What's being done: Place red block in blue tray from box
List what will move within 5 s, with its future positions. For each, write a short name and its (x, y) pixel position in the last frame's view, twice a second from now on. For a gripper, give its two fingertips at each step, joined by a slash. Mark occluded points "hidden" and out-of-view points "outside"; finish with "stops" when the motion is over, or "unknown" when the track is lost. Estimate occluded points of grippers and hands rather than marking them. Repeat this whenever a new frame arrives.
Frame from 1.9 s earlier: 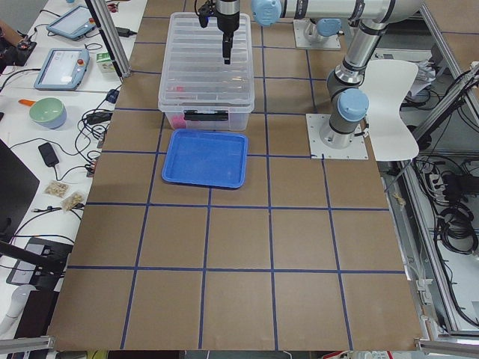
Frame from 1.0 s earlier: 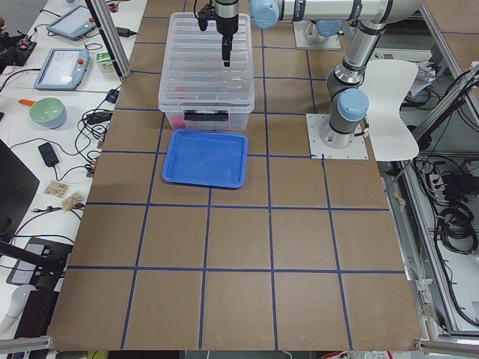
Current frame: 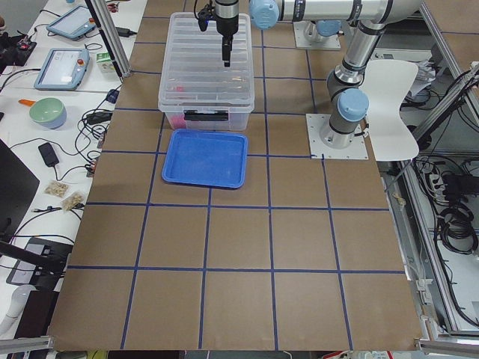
clear plastic box lid: (208, 60) (208, 60) (208, 60) (208, 57) (208, 54) (208, 50) (209, 41) (209, 35) (209, 31) stops
robot's left gripper: (228, 67)/(230, 52) (228, 67)/(230, 52) (228, 67)/(230, 53) (228, 68)/(230, 53) (228, 68)/(230, 53) (229, 69)/(230, 54) (230, 71)/(230, 56) (228, 74)/(230, 59) (227, 83)/(230, 69) (228, 92)/(231, 78) (226, 97)/(231, 83)
robot's right gripper: outside (230, 3)/outside (218, 13)/(220, 3) (216, 18)/(217, 9) (215, 18)/(217, 8) (215, 13)/(216, 3) (215, 6)/outside outside outside outside outside

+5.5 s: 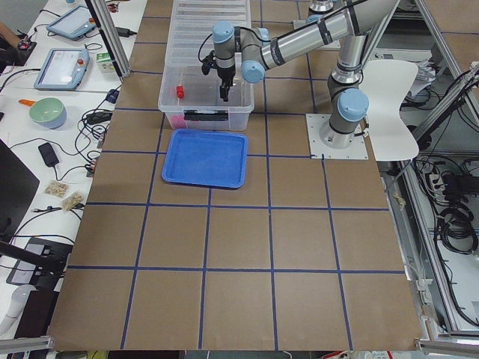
red block: hidden hidden hidden hidden hidden hidden (219, 100) (216, 89) (213, 92) (210, 120) (208, 134)
robot's left gripper: (227, 102)/(231, 87) (228, 109)/(232, 95) (229, 114)/(232, 99) (229, 117)/(232, 102) (230, 119)/(231, 107) (228, 114)/(229, 109) (226, 103)/(227, 97) (224, 82)/(225, 76) (220, 95)/(221, 89) (217, 129)/(219, 122) (211, 152)/(214, 146)

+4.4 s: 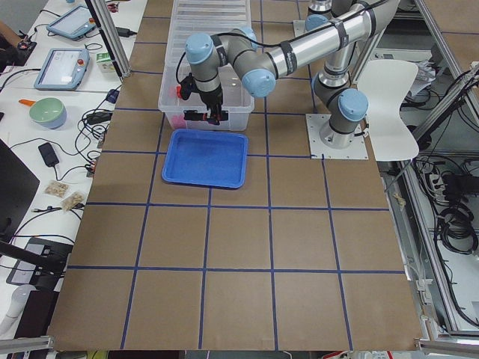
clear plastic box lid: (210, 29) (210, 29) (210, 29) (209, 30) (209, 32) (208, 36) (208, 42) (208, 48) (208, 54) (208, 59) (208, 60)
red block: (210, 117) (209, 132) (207, 146) (206, 155) (206, 160) stops
robot's left gripper: (218, 122)/(220, 116) (212, 150)/(215, 144) (212, 158)/(214, 152) (210, 165)/(213, 158) (206, 165)/(212, 151) (210, 140)/(215, 125) (215, 101)/(218, 86) (223, 75)/(226, 60) (227, 65)/(229, 50) (228, 63)/(229, 49) (229, 61)/(229, 47)
robot's right gripper: outside outside outside outside outside outside (210, 2)/outside (209, 7)/outside (209, 12)/(212, 2) stops

